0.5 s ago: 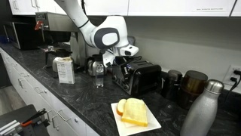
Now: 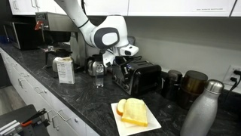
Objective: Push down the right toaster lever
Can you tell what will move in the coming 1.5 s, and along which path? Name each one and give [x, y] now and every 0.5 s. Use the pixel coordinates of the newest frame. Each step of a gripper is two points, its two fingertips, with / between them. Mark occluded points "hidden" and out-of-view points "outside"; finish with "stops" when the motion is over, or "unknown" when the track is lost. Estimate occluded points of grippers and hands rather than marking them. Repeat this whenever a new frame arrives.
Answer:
gripper: [127, 82]/[126, 81] [124, 85]/[122, 81] [114, 88]/[111, 81] [116, 88]/[113, 81]

